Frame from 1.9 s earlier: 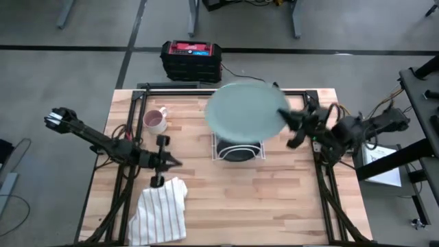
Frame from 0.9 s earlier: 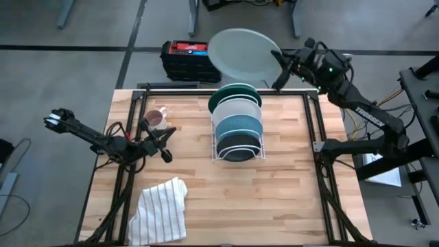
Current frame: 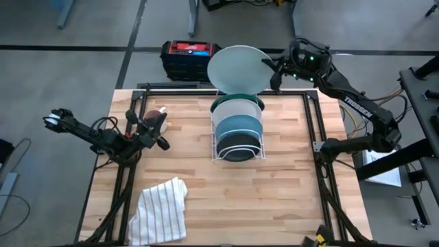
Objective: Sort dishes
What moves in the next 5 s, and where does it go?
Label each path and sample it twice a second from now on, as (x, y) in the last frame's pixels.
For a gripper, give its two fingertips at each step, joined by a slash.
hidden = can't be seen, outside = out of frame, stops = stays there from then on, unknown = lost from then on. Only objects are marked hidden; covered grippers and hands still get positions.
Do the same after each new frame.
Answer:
large pale green plate: (241, 71) (237, 80) (236, 87) (239, 93) (246, 94) (248, 95) (246, 94) (239, 96) (234, 98) stops
robot's left gripper: (166, 113)/(166, 113) (166, 114)/(166, 114) (167, 114)/(167, 114) (167, 114)/(167, 114) (167, 114)/(167, 114) (167, 114)/(167, 114) (167, 114)/(167, 114) (167, 114)/(167, 114) (167, 114)/(167, 114) (173, 116)/(173, 116) (180, 111)/(180, 111)
robot's right gripper: (264, 59)/(264, 59) (256, 66)/(256, 66) (253, 72)/(253, 72) (253, 79)/(253, 79) (252, 80)/(253, 77) (251, 80)/(253, 74) (250, 82)/(254, 73) (251, 77)/(256, 66) (253, 83)/(259, 71) (260, 95)/(265, 87) (266, 95)/(268, 92)

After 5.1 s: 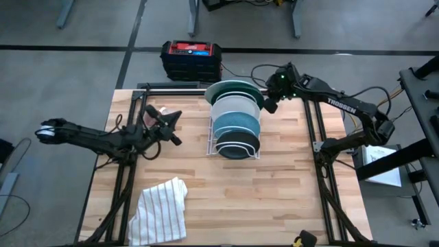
robot's left gripper: (181, 112)/(181, 112) (182, 112)/(182, 112) (183, 110)/(183, 110) (200, 114)/(200, 114) (209, 118)/(209, 118) (205, 115)/(205, 115) (198, 95)/(198, 95) (204, 96)/(204, 96) (207, 96)/(207, 96) (201, 97)/(201, 97) (201, 97)/(201, 97)
robot's right gripper: (267, 94)/(268, 92) (258, 94)/(259, 93) (264, 96)/(265, 95) (265, 109)/(265, 108) (257, 109)/(258, 108) (259, 108)/(259, 107) (266, 103)/(267, 102) (265, 105)/(265, 104) (264, 104)/(264, 103) (277, 99)/(277, 99) (269, 94)/(269, 94)

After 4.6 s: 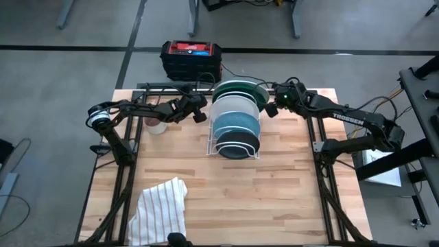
robot's left gripper: (201, 97)/(201, 97) (201, 97)/(201, 97) (196, 96)/(196, 96) (199, 119)/(199, 119) (204, 118)/(204, 118) (197, 129)/(197, 129) (195, 128)/(195, 128) (184, 143)/(184, 143) (176, 142)/(176, 142) (173, 144)/(173, 144) (168, 114)/(168, 114)
robot's right gripper: (277, 97)/(278, 97) (267, 95)/(268, 94) (267, 93)/(268, 93) (275, 106)/(276, 106) (271, 114)/(272, 113) (269, 124)/(270, 124) (272, 117)/(273, 116) (273, 125)/(273, 125) (275, 136)/(275, 135) (279, 139)/(279, 138) (277, 145)/(277, 144)

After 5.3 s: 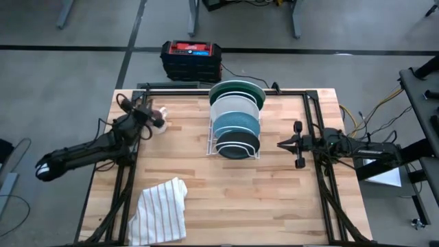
robot's left gripper: (157, 102)/(157, 102) (143, 88)/(143, 88) stops

